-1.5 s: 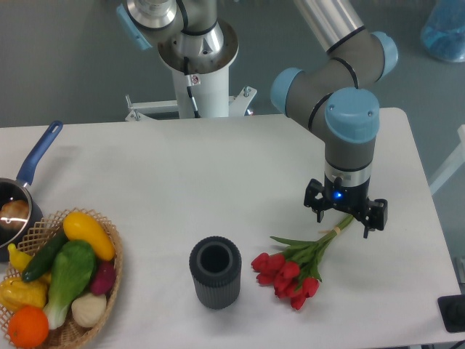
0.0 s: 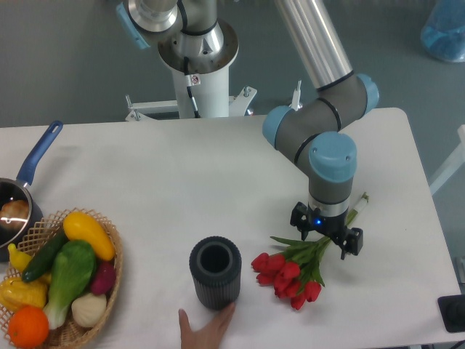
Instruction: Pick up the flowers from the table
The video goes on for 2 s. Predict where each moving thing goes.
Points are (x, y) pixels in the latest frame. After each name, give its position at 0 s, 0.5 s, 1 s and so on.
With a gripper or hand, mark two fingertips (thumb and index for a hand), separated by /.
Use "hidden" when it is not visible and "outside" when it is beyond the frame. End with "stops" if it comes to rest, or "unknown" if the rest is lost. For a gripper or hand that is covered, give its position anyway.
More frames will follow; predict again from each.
bunch of red tulips: (310, 252) (310, 252) (312, 254) (319, 250) (336, 231)
dark ribbed cylindrical vase: (215, 273) (193, 252) (177, 239) (172, 235) (172, 235)
human hand: (182, 310)/(233, 305) (179, 284)/(217, 276) (176, 278)/(200, 268) outside outside
gripper: (343, 254)/(307, 237) (334, 266)/(300, 248) (315, 262)/(308, 258) (319, 255)/(319, 255) (348, 232)/(346, 231)

